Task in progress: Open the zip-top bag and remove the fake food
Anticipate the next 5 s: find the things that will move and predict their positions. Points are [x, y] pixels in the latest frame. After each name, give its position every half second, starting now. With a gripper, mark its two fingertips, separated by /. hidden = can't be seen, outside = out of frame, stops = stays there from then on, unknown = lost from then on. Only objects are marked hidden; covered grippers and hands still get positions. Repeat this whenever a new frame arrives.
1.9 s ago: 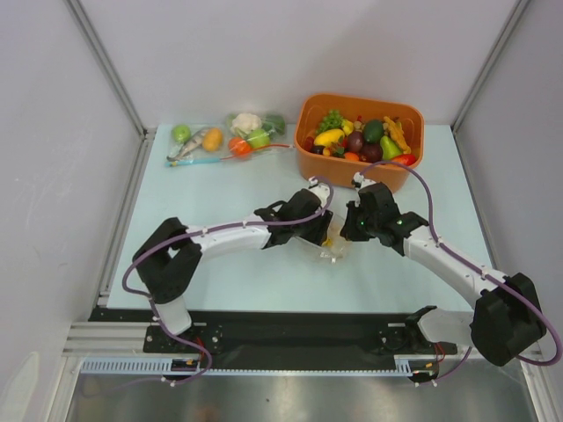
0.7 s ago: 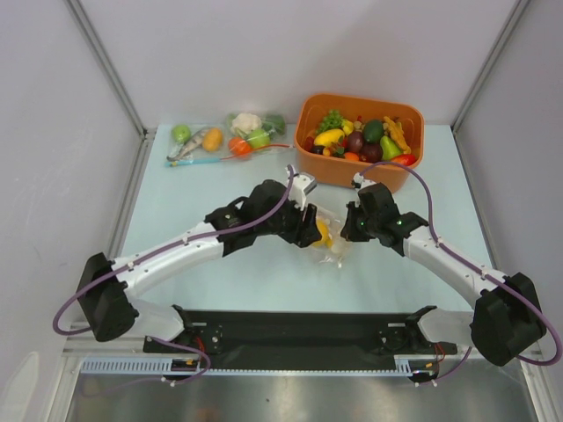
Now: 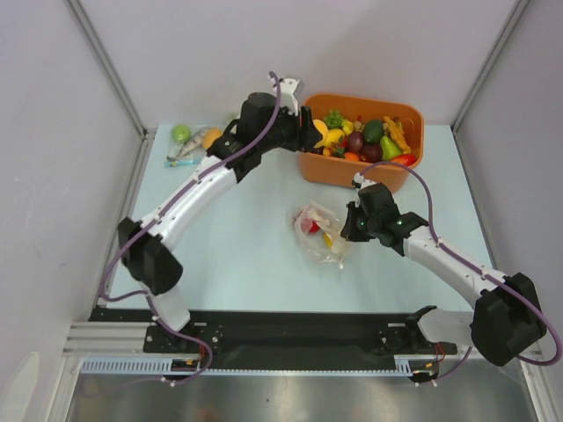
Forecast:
clear zip-top bag: [321, 233] [321, 233] [321, 233] [322, 234] [325, 236] [332, 235] [339, 235] [341, 240] [340, 244] stops
yellow pear: [328, 239] [328, 239] [328, 239] [328, 239] [331, 240] [337, 241] [344, 240] [345, 240] [346, 242] stops
red apple: [311, 225] [311, 225] [311, 225] [311, 225] [315, 227] [324, 228] hidden hidden hidden hidden hidden
robot's left gripper: [305, 132]/[320, 136] [307, 122]/[323, 124] [301, 124]/[323, 128] [298, 137]/[320, 143] [329, 193]/[346, 209] [326, 222]/[340, 236] [324, 238]/[338, 252] [321, 237]/[336, 251] [317, 242]/[333, 255] [323, 241]/[339, 255] [334, 234]/[350, 247]
robot's right gripper: [342, 234]/[342, 234] [343, 233]/[343, 233] [342, 234]/[342, 234] [343, 234]/[343, 234] [346, 228]/[346, 228] [350, 224]/[350, 224] [353, 216]/[353, 216] [353, 214]/[367, 215] [362, 223]/[379, 226] [361, 237]/[369, 239] [364, 246]/[364, 246]

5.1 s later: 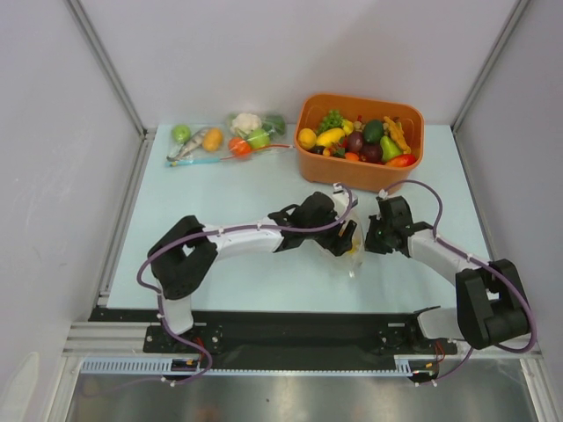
clear zip-top bag: [343, 244] [341, 244] [340, 244] [343, 240] [347, 235] [344, 235] [338, 234] stops
robot's left gripper: [335, 234]/[351, 247] [335, 238]/[351, 251] [341, 247]/[341, 247] [342, 237]/[354, 247] [343, 234]/[357, 244] [349, 239]/[351, 240] [334, 245]/[334, 245] [332, 244]/[337, 248] [332, 237]/[345, 247] [336, 231]/[351, 242] [336, 228]/[352, 237]
robot's right gripper: [363, 248]/[363, 248] [360, 249]/[360, 249] [360, 249]/[360, 249] [361, 249]/[361, 249] [361, 248]/[361, 248] [360, 249]/[360, 249] [369, 239]/[375, 240] [356, 234]/[366, 238] [358, 241]/[358, 241] [355, 244]/[355, 244] [353, 245]/[353, 245]

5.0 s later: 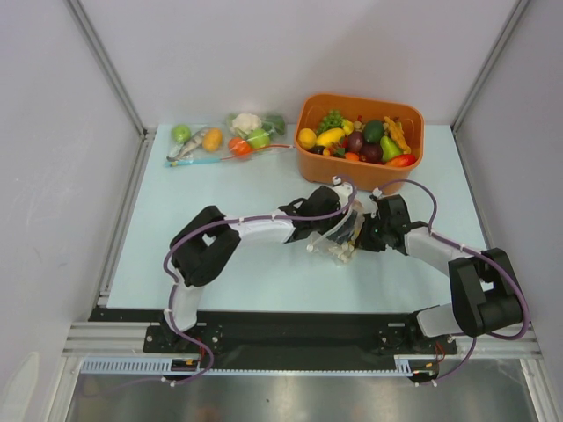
yellow pear: [351, 239] [351, 239] [341, 244] [333, 246] [332, 246] [332, 246] [331, 244] [331, 239] [335, 230] [331, 225] [310, 221]
robot's left gripper: [336, 228]/[352, 237] [339, 230]/[352, 238] [327, 236]/[340, 244] [325, 237]/[338, 245] [325, 235]/[337, 242] [325, 233]/[338, 240] [323, 232]/[337, 240] [322, 227]/[335, 234] [330, 221]/[343, 229] [318, 219]/[331, 228] [297, 211]/[309, 221]
robot's right gripper: [353, 245]/[353, 245] [354, 246]/[354, 246] [362, 243]/[362, 243] [371, 225]/[381, 228] [341, 200]/[356, 199] [335, 213]/[345, 212] [343, 214]/[343, 214] [350, 218]/[350, 218] [350, 224]/[350, 224] stops

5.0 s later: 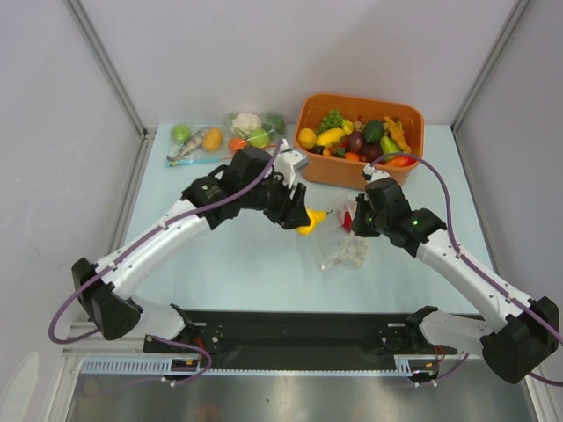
clear zip-top bag: [341, 234] [340, 234] [340, 235] [340, 235] [340, 233] [341, 232] [340, 230] [322, 223] [318, 236] [323, 253] [324, 255]
yellow pear: [310, 221] [320, 146] [329, 125] [335, 127] [334, 130] [333, 133] stops
red apple: [350, 221] [350, 221] [349, 220] [349, 220] [349, 219] [349, 218] [346, 218] [313, 223] [314, 234] [309, 245] [308, 245]
robot's left gripper: [296, 211]/[309, 221] [309, 138]/[324, 144] [310, 118]/[334, 122] [307, 127]/[334, 134] [301, 183]/[326, 198] [304, 220]/[327, 230] [315, 230]/[315, 230] [315, 222]/[315, 222] [316, 232]/[316, 232] [323, 238]/[333, 243] [285, 212]/[309, 217]
robot's right gripper: [353, 225]/[353, 225] [351, 226]/[351, 226] [348, 228]/[348, 228] [347, 227]/[347, 227] [347, 227]/[347, 227] [347, 226]/[347, 226] [354, 220]/[354, 220] [345, 193]/[357, 191] [326, 226]/[336, 224] [323, 242]/[332, 240] [325, 242]/[335, 240]

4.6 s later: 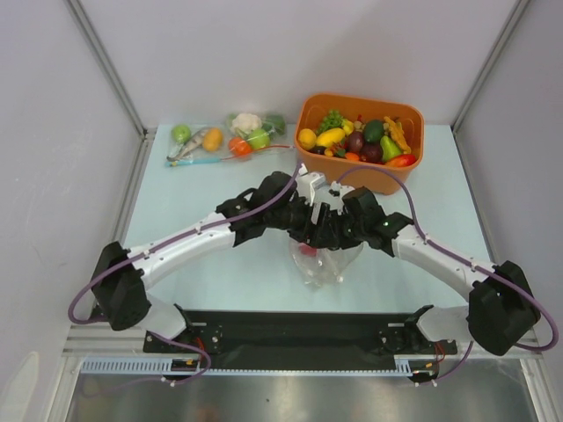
clear zip-top bag: [324, 255] [325, 255] [325, 256] [326, 256] [326, 256] [324, 256] [323, 255] [315, 257] [308, 259] [301, 258] [303, 260]
red apple: [308, 246] [308, 245] [308, 245] [308, 240] [307, 237] [307, 240] [305, 244] [302, 254] [299, 259] stops
robot's left gripper: [319, 235]/[337, 244] [286, 215]/[311, 219] [289, 237]/[313, 240] [298, 242]/[318, 244] [294, 229]/[315, 228] [297, 228]/[318, 225] [304, 229]/[312, 227] [307, 236]/[307, 236] [312, 240]/[312, 240] [315, 242]/[315, 242] [310, 239]/[310, 239]
robot's right gripper: [324, 244]/[334, 241] [325, 241]/[335, 239] [318, 239]/[329, 236] [317, 242]/[329, 238] [320, 242]/[332, 238] [320, 243]/[333, 239] [320, 243]/[333, 239] [313, 249]/[325, 244] [300, 254]/[314, 246] [292, 254]/[306, 245] [288, 251]/[301, 243]

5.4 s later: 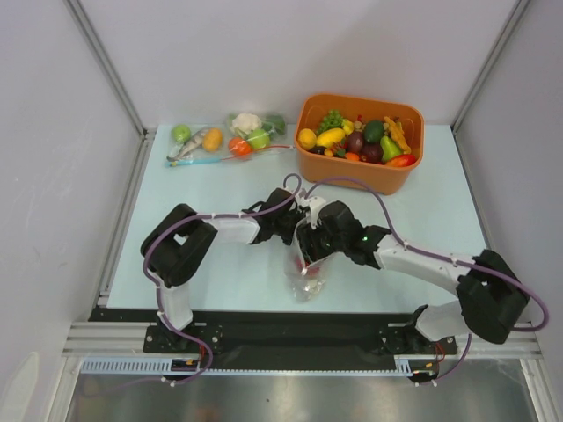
clear zip-top bag: [308, 263] [314, 265] [315, 258] [317, 258] [320, 256] [320, 258] [320, 259] [321, 259] [322, 260] [321, 261] [318, 262]
red apple: [308, 263] [330, 246] [338, 226] [347, 197] [372, 152] [388, 145] [389, 151] stops
robot's right gripper: [300, 254]/[313, 245] [321, 238]/[336, 232] [334, 218]/[349, 214] [345, 189]/[361, 186] [371, 142]/[386, 143] [387, 135]/[403, 136] [385, 140]/[405, 141] [387, 132]/[419, 133] [356, 200]/[372, 195] [343, 245]/[349, 243] [321, 266]/[327, 263]

